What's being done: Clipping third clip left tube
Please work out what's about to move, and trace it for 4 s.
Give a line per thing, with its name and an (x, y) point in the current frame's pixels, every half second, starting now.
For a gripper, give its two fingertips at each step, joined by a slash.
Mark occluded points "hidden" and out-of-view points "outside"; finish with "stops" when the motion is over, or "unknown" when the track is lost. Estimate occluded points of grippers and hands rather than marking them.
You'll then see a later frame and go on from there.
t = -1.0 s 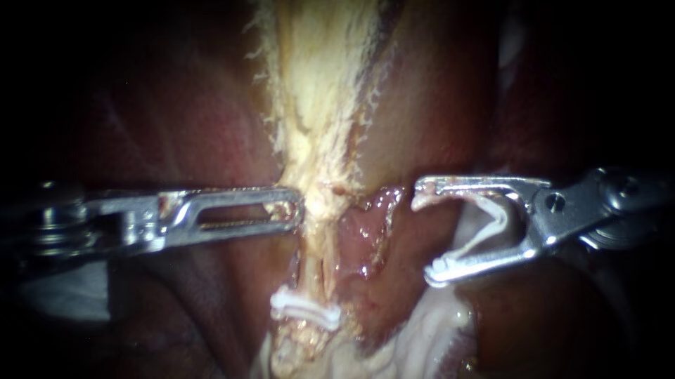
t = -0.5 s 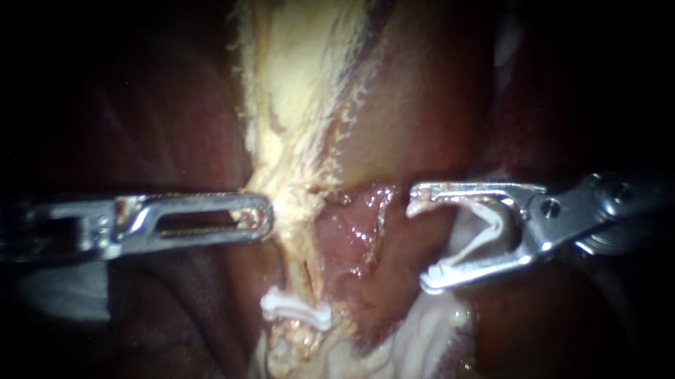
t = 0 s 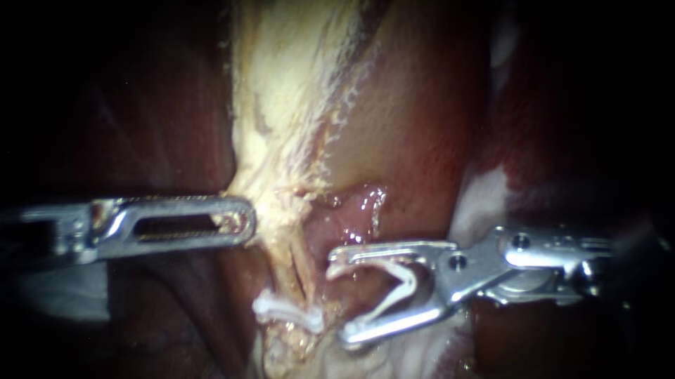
white surgical clip: (381, 292) (326, 285) (320, 281) (313, 278) (303, 285) (286, 319) (277, 311) (270, 291) (264, 275)
right gripper: (331, 264)/(344, 337) (282, 263)/(292, 327) (282, 258)/(284, 323) (282, 253)/(276, 319) (282, 257)/(264, 326) (246, 295)/(256, 362) (231, 294)/(244, 345) (223, 280)/(230, 313) (217, 270)/(218, 287)

